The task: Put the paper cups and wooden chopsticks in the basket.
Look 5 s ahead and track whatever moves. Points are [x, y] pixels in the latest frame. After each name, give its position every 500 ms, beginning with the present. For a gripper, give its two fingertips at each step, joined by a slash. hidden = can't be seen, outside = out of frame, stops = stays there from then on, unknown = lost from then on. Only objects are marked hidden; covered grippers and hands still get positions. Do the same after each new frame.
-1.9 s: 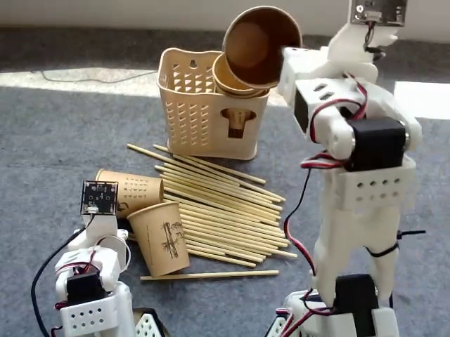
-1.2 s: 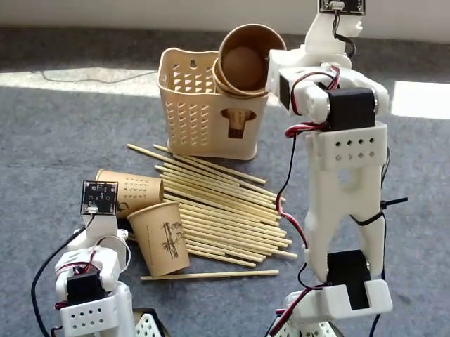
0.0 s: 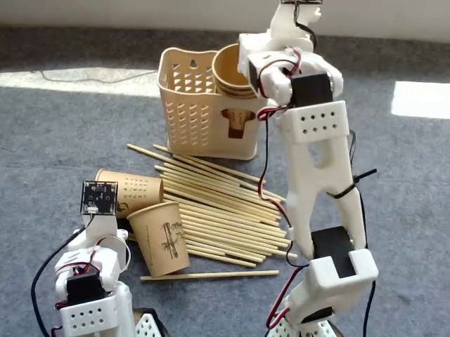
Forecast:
left gripper: [103, 226]/[108, 226] [103, 226]/[108, 226] [103, 226]/[108, 226] [103, 226]/[108, 226] [103, 226]/[108, 226] [77, 225]/[83, 225] [74, 226]/[80, 225] [71, 226]/[76, 225] [66, 226]/[72, 225] stops
right gripper: [260, 77]/[268, 78] [258, 81]/[272, 82] [258, 81]/[278, 81] [259, 80]/[285, 79] [246, 112]/[276, 104] [205, 160]/[236, 142] [184, 191]/[217, 173] [162, 222]/[199, 203] [148, 245]/[188, 227] [145, 250]/[186, 234] [150, 247]/[188, 232]

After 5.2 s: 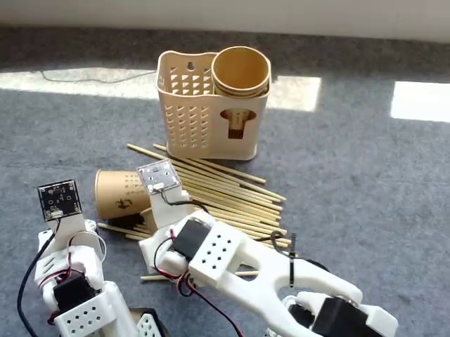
brown paper cup with bamboo print: [171, 234] [182, 188] [225, 121] [259, 55] [261, 38] [255, 37] [250, 38] [251, 43] [247, 51] [243, 45] [243, 46]
brown paper cup with printed text: [129, 193] [131, 168] stops
right gripper: [153, 245]/[191, 230] [165, 218]/[202, 204] [198, 145]/[252, 136] [222, 76]/[291, 70] [227, 53]/[287, 49] [224, 50]/[282, 46] [222, 47]/[277, 43] [223, 50]/[278, 46] [223, 61]/[277, 57] [226, 64]/[273, 58] [233, 68]/[259, 64]

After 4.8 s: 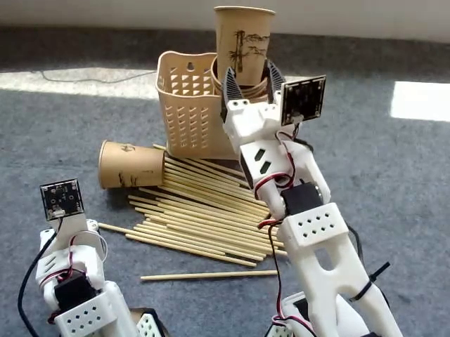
brown paper cup with bamboo print: [243, 46] [243, 46] [241, 69] [239, 82] stops
brown paper cup with printed text: [131, 165] [131, 165] [131, 165] [131, 165] [131, 165] [131, 165] [131, 165] [131, 165] [132, 165] [134, 164] [148, 168]
left gripper: [65, 226]/[70, 225] [65, 226]/[70, 225] [65, 226]/[70, 225] [65, 226]/[70, 225] [65, 226]/[70, 225] [55, 215]/[62, 215] [50, 202]/[61, 204] [63, 185]/[77, 193] [89, 168]/[106, 185] [98, 161]/[116, 179] [118, 167]/[131, 183]
right gripper: [230, 67]/[269, 60] [237, 69]/[243, 69] [243, 76]/[249, 75] [236, 98]/[241, 98] [247, 173]/[252, 171] [263, 192]/[268, 190] [269, 198]/[274, 197] stops

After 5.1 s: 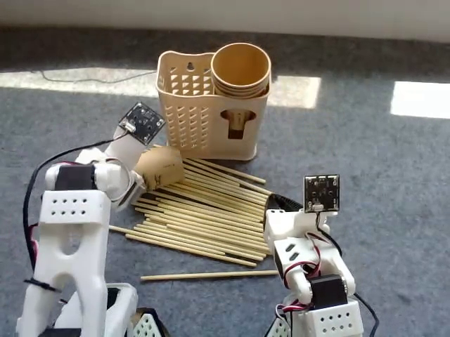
brown paper cup with printed text: [151, 169] [151, 169] [158, 169] [163, 168] [153, 160] [118, 162] [89, 168] [76, 171] [79, 176] [84, 173] [76, 165]
left gripper: [122, 168]/[135, 184] [115, 175]/[131, 191] [129, 175]/[140, 190] [138, 178]/[144, 187] [132, 178]/[136, 184] [100, 185]/[105, 191] [70, 189]/[75, 195] [54, 186]/[61, 194] [56, 187]/[72, 204] [58, 169]/[86, 197] [58, 154]/[88, 181]

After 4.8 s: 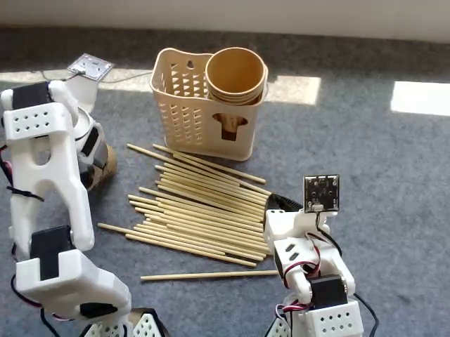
brown paper cup with printed text: [85, 171] [63, 156] [61, 122] [78, 90] [123, 62] [172, 63] [203, 60] [220, 63] [228, 73] [234, 82] [234, 83]
left gripper: [62, 159]/[91, 187] [53, 147]/[83, 173] [49, 123]/[83, 146] [64, 98]/[101, 118] [107, 72]/[145, 91] [156, 69]/[189, 94] [185, 63]/[218, 91] [198, 61]/[229, 87] [200, 65]/[227, 87] [191, 69]/[216, 87] [138, 75]/[163, 85]
right gripper: [269, 196]/[274, 194] [269, 196]/[274, 194] [272, 195]/[277, 194] [274, 194]/[278, 193] [274, 194]/[278, 193] [287, 189]/[292, 188] stops

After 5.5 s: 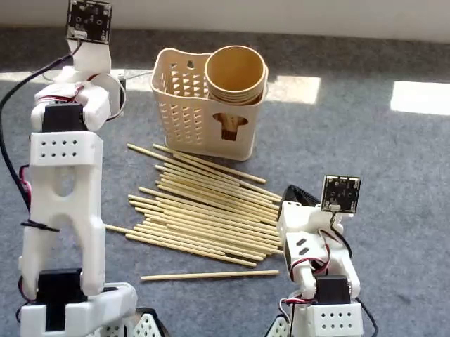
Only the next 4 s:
left gripper: [86, 81]/[110, 83] [104, 90]/[115, 90] [144, 97]/[152, 99] [138, 113]/[145, 115] [94, 132]/[101, 133] [85, 159]/[92, 159] [81, 177]/[88, 176] [72, 178]/[79, 177] [64, 180]/[71, 178]
right gripper: [288, 187]/[293, 185] [288, 187]/[293, 185] [288, 187]/[293, 185] [288, 187]/[293, 185] [288, 187]/[293, 185] [279, 197]/[284, 196] [259, 213]/[265, 210] [226, 233]/[234, 226] [194, 253]/[203, 242]

